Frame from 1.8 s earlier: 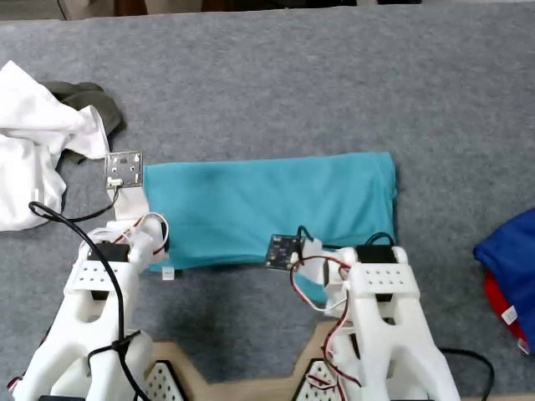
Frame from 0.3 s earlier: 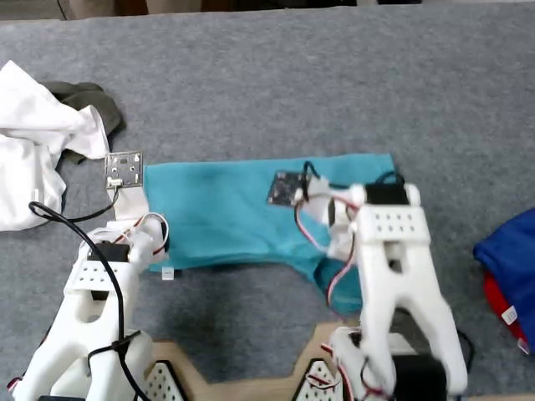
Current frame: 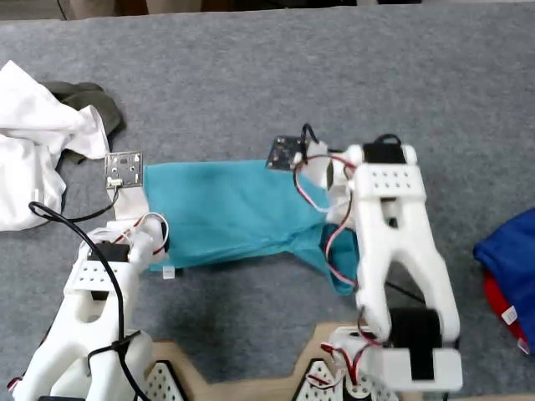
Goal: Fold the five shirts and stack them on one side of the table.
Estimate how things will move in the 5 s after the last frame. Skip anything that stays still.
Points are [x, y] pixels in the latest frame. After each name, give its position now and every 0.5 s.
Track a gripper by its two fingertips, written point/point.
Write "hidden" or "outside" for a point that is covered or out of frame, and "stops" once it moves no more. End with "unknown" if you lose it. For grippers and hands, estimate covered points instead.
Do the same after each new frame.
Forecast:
right gripper: [343, 226]/[336, 224] [342, 211]/[335, 209] [349, 198]/[331, 195] [361, 213]/[341, 210] [364, 268]/[344, 266] [359, 298]/[340, 297] [363, 279]/[344, 278] [359, 278]/[342, 278] [355, 294]/[339, 294] [354, 289]/[337, 289] [354, 283]/[338, 283]

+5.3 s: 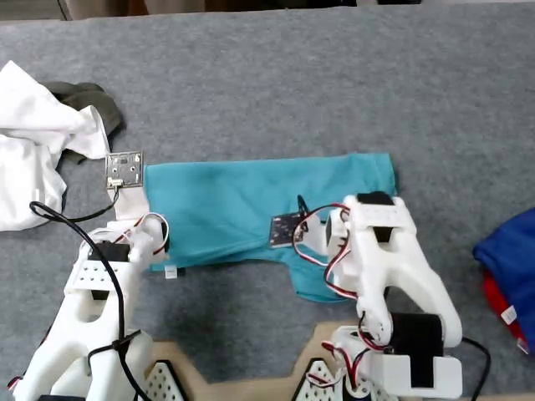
right gripper: [354, 283]/[339, 283] [347, 294]/[331, 294] [340, 305]/[324, 305] [335, 314]/[319, 314] [338, 310]/[321, 309] [341, 301]/[324, 300] [339, 298]/[325, 298] [333, 302]/[325, 301] [330, 293]/[323, 292] [328, 284]/[321, 283] [328, 240]/[321, 239]

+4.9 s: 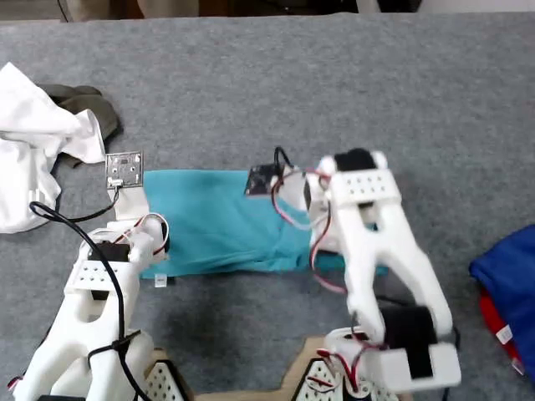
left gripper: [142, 249]/[150, 249] [142, 249]/[150, 249] [142, 249]/[150, 249] [142, 249]/[150, 249] [142, 249]/[150, 249] [142, 249]/[150, 249] [141, 247]/[149, 247] [137, 251]/[146, 251] [136, 265]/[144, 266] [133, 263]/[142, 264] [128, 252]/[136, 252]
right gripper: [330, 246]/[324, 245] [319, 218]/[313, 217] [325, 214]/[310, 216] [325, 230]/[310, 231] [318, 242]/[304, 244] [302, 233]/[290, 235] [321, 221]/[310, 221] [357, 233]/[348, 229] [356, 234]/[348, 230] [360, 215]/[352, 211] [364, 186]/[357, 181]

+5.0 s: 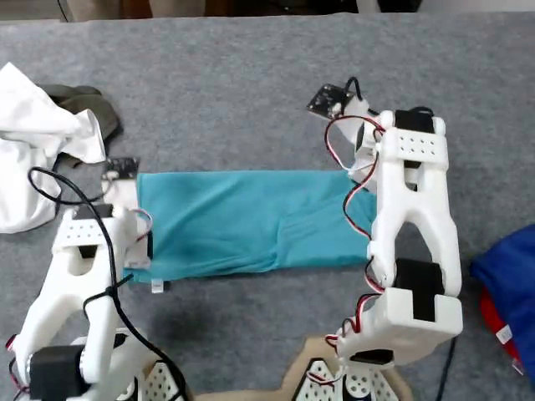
teal shirt: [258, 221] [257, 221] [255, 220] [254, 220] [254, 220] [254, 220] [254, 220] [259, 218] [273, 216] [303, 217] [314, 216]
left gripper: [128, 252]/[136, 252] [128, 199]/[136, 197] [126, 193]/[135, 191] [115, 169]/[131, 163] [101, 200]/[122, 192] [108, 218]/[133, 210] [120, 228]/[150, 222] [148, 209]/[167, 206] [199, 180]/[206, 181] [292, 194]/[299, 197] [335, 203]/[341, 206]
right gripper: [364, 186]/[357, 181] [354, 190]/[346, 185] [354, 193]/[347, 187] [364, 174]/[357, 168] [402, 168]/[393, 166] [412, 168]/[403, 167] [414, 169]/[405, 167] [431, 168]/[421, 166] [456, 166]/[447, 165] [496, 171]/[487, 168] [501, 175]/[492, 171]

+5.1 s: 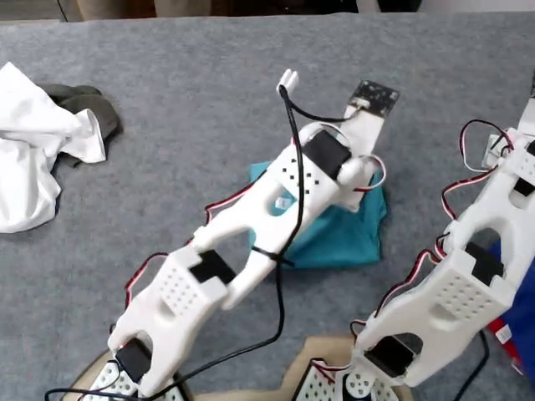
teal shirt: [316, 216] [319, 216] [323, 217] [323, 217] [323, 217] [323, 217] [323, 217] [323, 218] [325, 220] stops
left gripper: [341, 204]/[348, 207] [356, 207]/[372, 214] [370, 211]/[396, 221] [266, 140]/[286, 142] [189, 125]/[203, 121] [187, 148]/[199, 145] [192, 148]/[203, 145] stops
right gripper: [501, 175]/[492, 172] [500, 176]/[491, 173] [500, 176]/[491, 173] [480, 168]/[471, 165] [373, 168]/[364, 161] [339, 189]/[329, 183] [334, 198]/[325, 192] [335, 208]/[326, 203] [353, 238]/[343, 233] [364, 249]/[355, 243] [352, 221]/[343, 215]

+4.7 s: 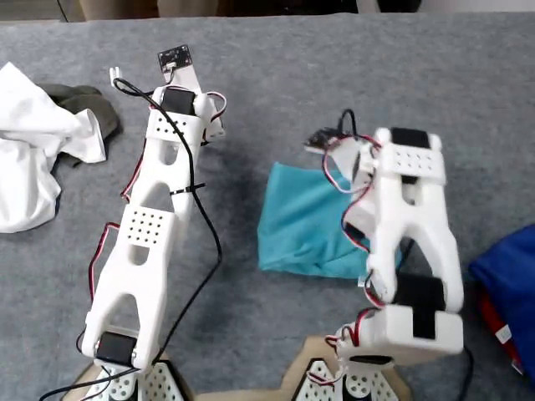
left gripper: [195, 149]/[206, 145] [195, 149]/[206, 145] [195, 149]/[206, 145] [195, 149]/[206, 145] [195, 149]/[206, 145] [195, 149]/[206, 145] [195, 149]/[206, 145] [195, 149]/[206, 145] [195, 149]/[206, 145] [195, 149]/[206, 145] [229, 152]/[239, 151]
right gripper: [365, 245]/[356, 239] [344, 205]/[334, 199] [352, 227]/[343, 222] [369, 259]/[360, 255] [369, 261]/[360, 256] [358, 243]/[348, 238] [346, 225]/[337, 219] [359, 250]/[350, 246] [369, 272]/[360, 268] [394, 291]/[385, 286] [426, 267]/[418, 261]

